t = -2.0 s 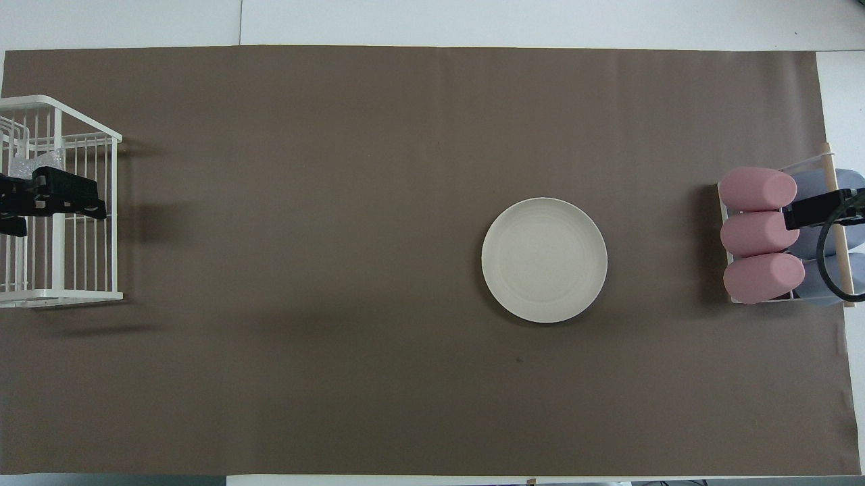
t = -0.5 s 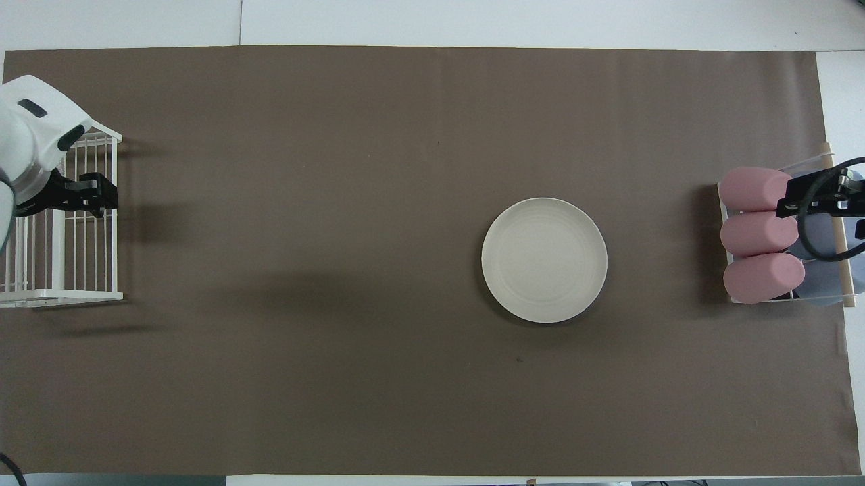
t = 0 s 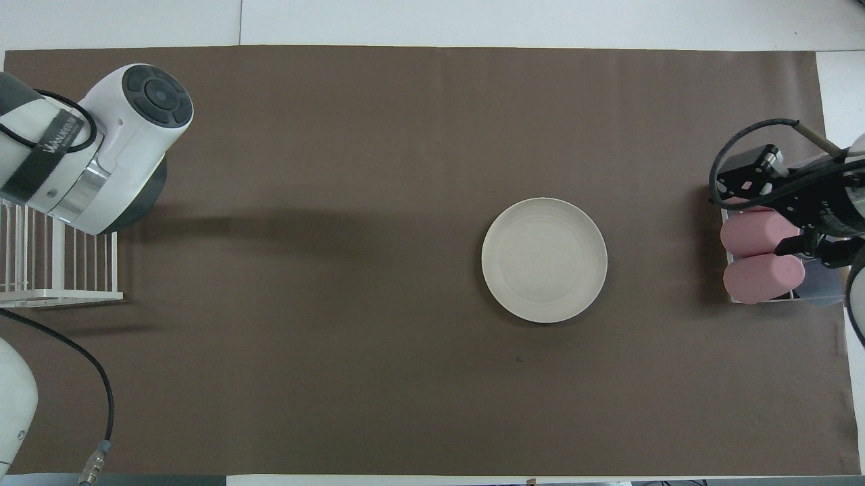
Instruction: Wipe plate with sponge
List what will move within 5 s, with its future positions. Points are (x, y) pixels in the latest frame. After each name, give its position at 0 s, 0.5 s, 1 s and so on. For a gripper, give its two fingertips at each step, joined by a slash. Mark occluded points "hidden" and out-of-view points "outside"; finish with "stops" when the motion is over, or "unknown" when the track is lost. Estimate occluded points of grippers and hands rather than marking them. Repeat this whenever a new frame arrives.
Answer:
silver mesh sponge: hidden hidden hidden hidden (55, 192) (128, 201) (245, 210) (356, 262) (378, 277) (391, 287) (393, 290)
robot's left gripper: (90, 181)/(18, 163) (74, 177)/(4, 157) (46, 172)/(28, 167) (35, 164)/(31, 163) (66, 175)/(62, 175) (117, 183)/(114, 185) (220, 191)/(219, 193) (337, 251)/(337, 252) (365, 275)/(365, 275) (374, 281)/(374, 282) (373, 282)/(373, 283)
robot's right gripper: (778, 244)/(716, 197) (658, 256)/(626, 188) (582, 280)/(557, 209) (565, 290)/(541, 219) (554, 295)/(530, 224) (540, 296)/(515, 225) (531, 293)/(509, 222) (501, 295)/(486, 226) (492, 307)/(483, 234) (453, 352)/(437, 282) (438, 352)/(422, 285)

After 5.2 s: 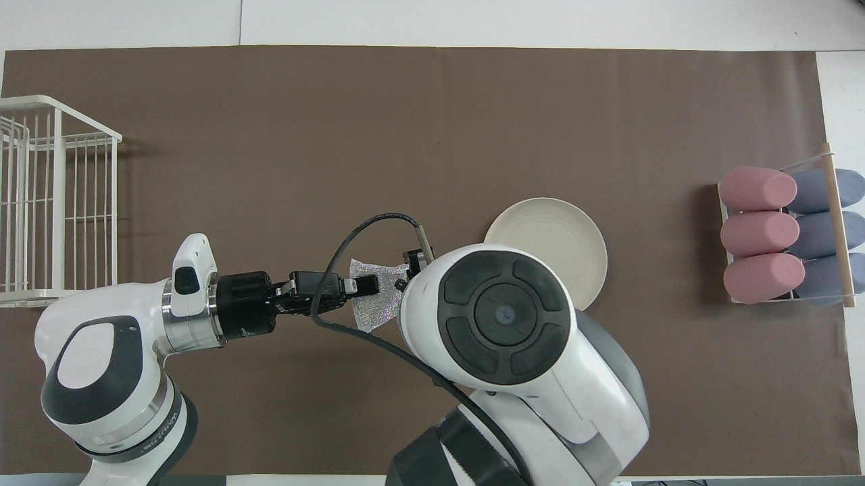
silver mesh sponge: (393, 290) (392, 290) (391, 290) (391, 292) (391, 293) (413, 296) (469, 294) (525, 283) (553, 267) (543, 256) (543, 241)
robot's left gripper: (373, 282)/(373, 282) (373, 282)/(373, 282) (373, 282)/(373, 283) (374, 284)/(374, 285) (375, 284)/(375, 288) (355, 271)/(355, 293) (315, 256)/(298, 284) (264, 272)/(221, 291) (165, 291)/(97, 300) (126, 266)/(48, 276) (132, 239)/(60, 252)
robot's right gripper: (435, 349)/(418, 281) (427, 340)/(411, 274) (417, 329)/(404, 264) (408, 314)/(401, 280) (405, 298)/(403, 289) (411, 302)/(409, 296) (496, 282)/(492, 277) (529, 273)/(524, 270) (567, 255)/(562, 253) (547, 251)/(542, 249) (547, 236)/(542, 234)

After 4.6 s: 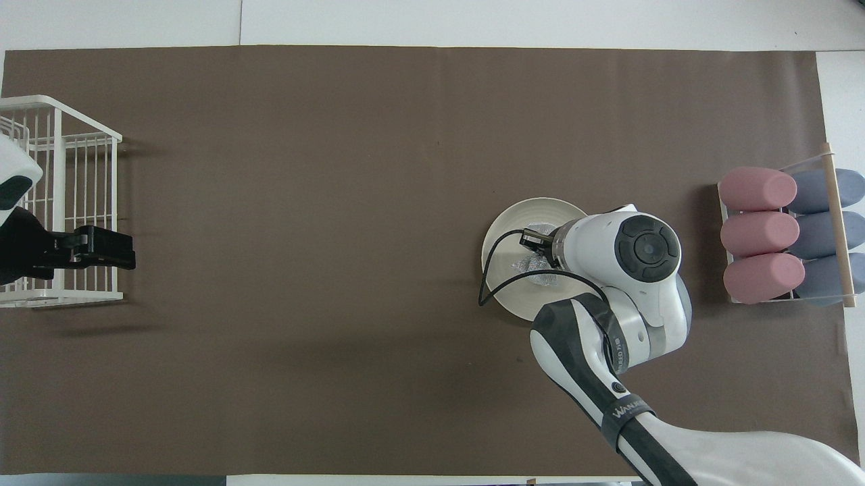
silver mesh sponge: (541, 255) (543, 238) (516, 258) (519, 263) (545, 253) (532, 258) (526, 260) (548, 253) (515, 269) (492, 279) (450, 273)
robot's left gripper: (126, 261)/(49, 271) (131, 238)/(59, 251) (131, 238)/(59, 252) (130, 238)/(58, 252) (130, 239)/(58, 252) (130, 239)/(58, 252) (130, 239)/(58, 252) (130, 239)/(58, 252) (130, 240)/(58, 254) (130, 240)/(58, 254) (168, 249)/(112, 268)
robot's right gripper: (545, 249)/(540, 248) (548, 234)/(543, 233) (534, 244)/(529, 243) (513, 265)/(508, 263) (567, 241)/(562, 240) (527, 258)/(522, 256) (527, 258)/(522, 256) (559, 245)/(554, 243) (514, 265)/(509, 263) (509, 267)/(505, 263) (465, 260)/(461, 255)

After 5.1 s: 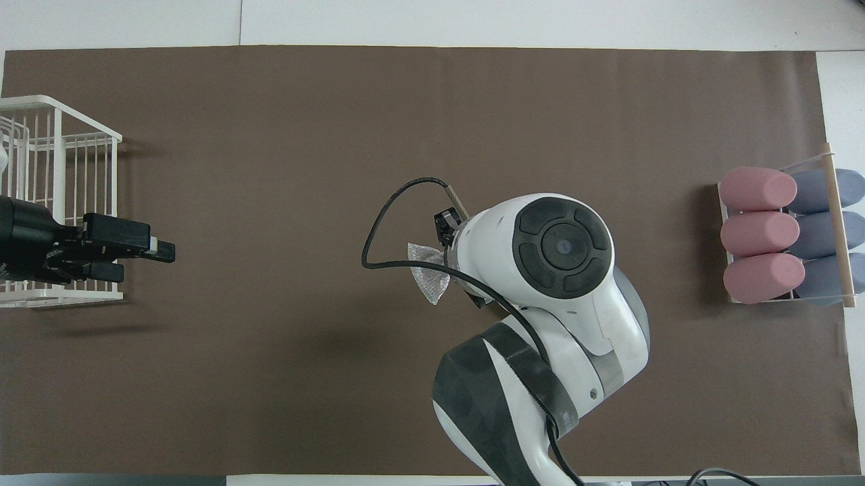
silver mesh sponge: (441, 271) (394, 274) (392, 290) (393, 290) (396, 289) (397, 289) (395, 288) (393, 288) (387, 282) (333, 267) (246, 256)
robot's left gripper: (168, 253)/(120, 273) (223, 269)/(203, 287) (271, 274)/(267, 288) (329, 296)/(326, 303) (368, 298)/(361, 303) (393, 299)/(384, 302) (392, 298)/(391, 299) (390, 297)/(389, 297) (382, 293)/(381, 294) (329, 278)/(327, 280) (245, 267)/(242, 268)
robot's right gripper: (455, 262)/(452, 256) (410, 272)/(408, 265) (412, 290)/(410, 283) (414, 288)/(412, 281) (418, 283)/(416, 276) (414, 287)/(412, 280) (414, 286)/(412, 279) (415, 297)/(404, 255) (453, 292)/(420, 235) (582, 228)/(524, 192) (722, 231)/(651, 220)

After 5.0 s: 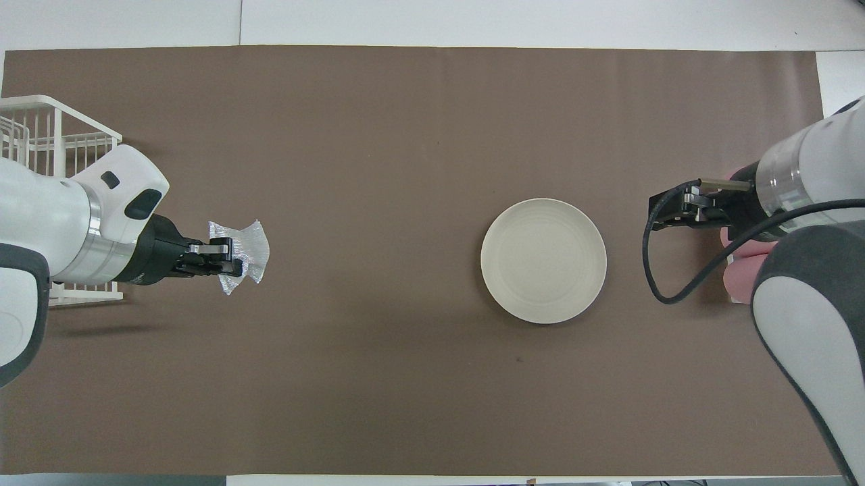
silver mesh sponge: (239, 255) (129, 250) hidden (34, 200) (30, 195) (25, 188) (26, 182) hidden (39, 189) (38, 178) (37, 172)
robot's left gripper: (239, 268)/(235, 268) (127, 266)/(122, 266) (26, 228)/(20, 228) (26, 214)/(21, 213) (28, 201)/(23, 200) (38, 200)/(33, 199) (63, 201)/(16, 196) (103, 198)/(33, 200) (106, 182)/(34, 204) (57, 196)/outside (85, 234)/(11, 256)
robot's right gripper: (727, 231)/(655, 221) (766, 215)/(698, 228) (796, 217)/(729, 233) (792, 221)/(726, 237) (790, 205)/(725, 218) (821, 217)/(749, 222) stops

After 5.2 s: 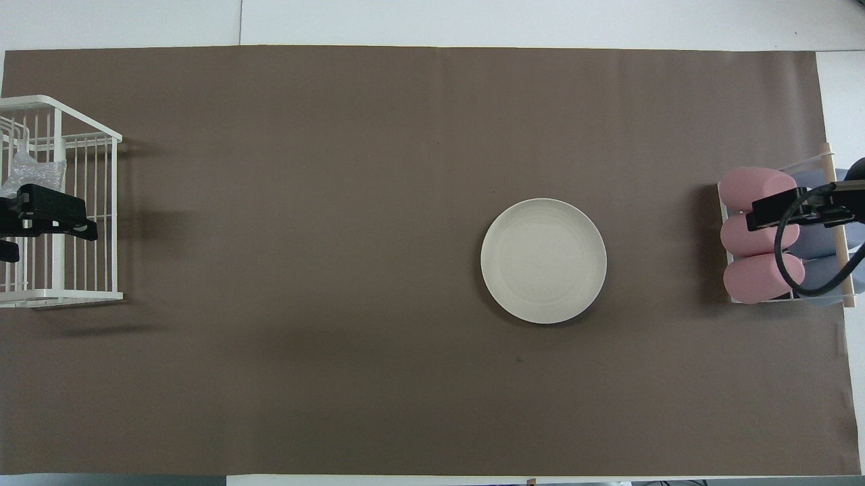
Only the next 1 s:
robot's left gripper: (88, 232)/(14, 253) (94, 225)/(21, 244) (94, 217)/(21, 236)

